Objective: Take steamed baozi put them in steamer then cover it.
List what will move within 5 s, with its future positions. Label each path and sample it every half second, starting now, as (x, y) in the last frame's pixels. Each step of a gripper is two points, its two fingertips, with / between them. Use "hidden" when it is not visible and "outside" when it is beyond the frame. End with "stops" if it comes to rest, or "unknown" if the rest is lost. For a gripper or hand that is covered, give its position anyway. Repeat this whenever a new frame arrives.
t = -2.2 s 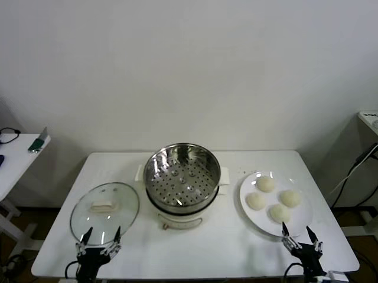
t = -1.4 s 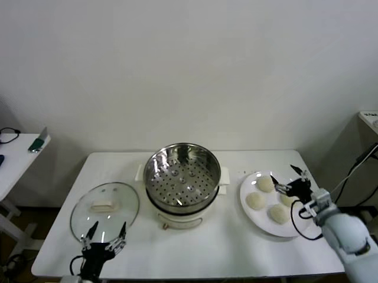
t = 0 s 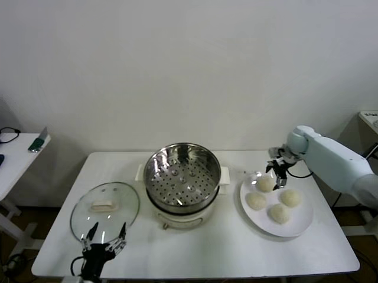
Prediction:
white baozi: (266, 184) (265, 182) (261, 175) (238, 148) (194, 144) (187, 159) (185, 163) stops
robot's left gripper: (99, 221)/(126, 221) (100, 220)/(126, 221) (99, 219)/(126, 219) (99, 218)/(126, 218) (98, 216)/(126, 217) stops
robot's right gripper: (270, 176)/(276, 193) (266, 176)/(271, 193) (264, 170)/(269, 184) (219, 129)/(232, 141) (182, 151)/(201, 156) (181, 160)/(198, 162) (177, 165)/(196, 167) (186, 144)/(208, 151) (249, 149)/(263, 168) (266, 183)/(272, 205) (262, 189)/(264, 209)

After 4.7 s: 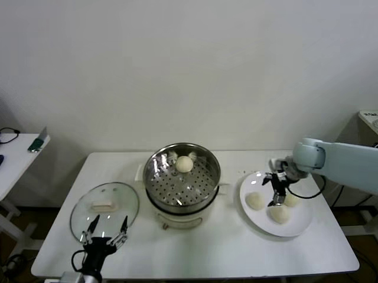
white baozi: (256, 200) (256, 200) (247, 178) (239, 156) (203, 151) (173, 166) (166, 175) stops
robot's right gripper: (266, 187)/(270, 208) (259, 191)/(260, 210) (256, 189)/(258, 204) (247, 150)/(250, 165) (192, 142)/(196, 159) (170, 163)/(173, 179) (165, 169)/(168, 184) (177, 158)/(183, 178) (251, 160)/(259, 181) (283, 192)/(290, 214) (285, 202)/(289, 224)

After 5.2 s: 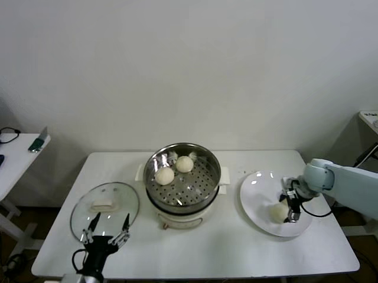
white baozi: (279, 213) (277, 208) (256, 157) (206, 162) (185, 185) (180, 194) stops
robot's right gripper: (282, 203)/(287, 224) (278, 199)/(283, 216) (245, 148)/(258, 163) (193, 162)/(213, 169) (176, 187)/(196, 190) (172, 192)/(193, 194) (192, 166)/(214, 175) (271, 151)/(286, 170) (297, 179)/(306, 200) (297, 188)/(303, 208) (293, 190)/(297, 207)

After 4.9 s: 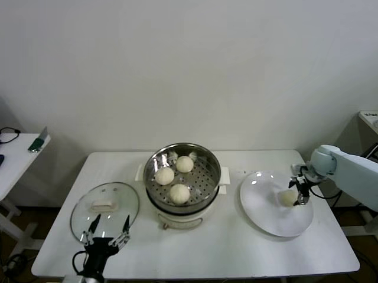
white baozi: (289, 198) (288, 195) (266, 154) (218, 158) (205, 166) (202, 175) (200, 178) stops
robot's left gripper: (102, 213)/(130, 213) (101, 211)/(130, 212) (103, 209)/(131, 210) (103, 207)/(131, 209) (101, 207)/(129, 209) (101, 207)/(129, 208) (100, 207)/(128, 208) (99, 204)/(127, 206) (91, 196)/(120, 200) (82, 193)/(109, 202) (86, 196)/(103, 207)
robot's right gripper: (293, 189)/(297, 207) (291, 186)/(295, 201) (264, 145)/(270, 161) (216, 147)/(221, 165) (204, 161)/(208, 178) (204, 168)/(209, 185) (199, 151)/(201, 172) (212, 103)/(201, 121) (273, 113)/(253, 123) (298, 161)/(276, 166) (297, 199)/(274, 201)

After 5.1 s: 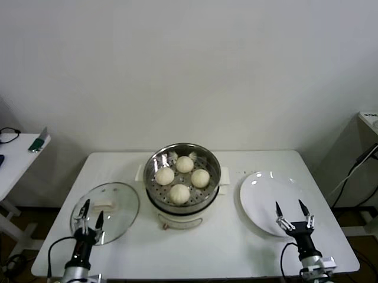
glass lid with white handle: (105, 213) (105, 213) (105, 213) (105, 213) (98, 205) (95, 181) (119, 165) (151, 170) (182, 174) stops
robot's left gripper: (90, 198)/(104, 209) (96, 198)/(104, 210) (96, 192)/(101, 204) (98, 194)/(100, 200) (95, 190)/(95, 191) (81, 162)/(82, 163) (109, 144)/(110, 145) (156, 148)/(157, 150) (176, 152)/(176, 154) stops
robot's right gripper: (297, 202)/(274, 204) (298, 210)/(274, 211) (299, 211)/(275, 212) (298, 211)/(273, 212) (298, 210)/(274, 210) (301, 209)/(276, 210) (299, 208)/(274, 209) (301, 210)/(277, 210) (304, 210)/(279, 211) (307, 211)/(282, 211) (306, 213)/(281, 212)

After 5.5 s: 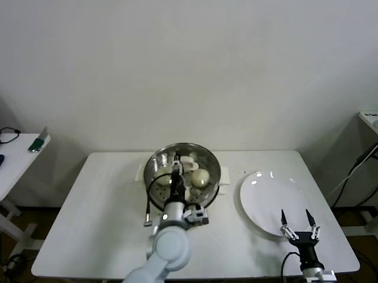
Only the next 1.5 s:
robot's left gripper: (179, 151)/(182, 162) (162, 148)/(172, 166) (101, 155)/(128, 166) (84, 188)/(111, 191)
robot's right gripper: (304, 211)/(279, 211) (301, 211)/(277, 211) (299, 205)/(274, 205) (297, 206)/(272, 207)

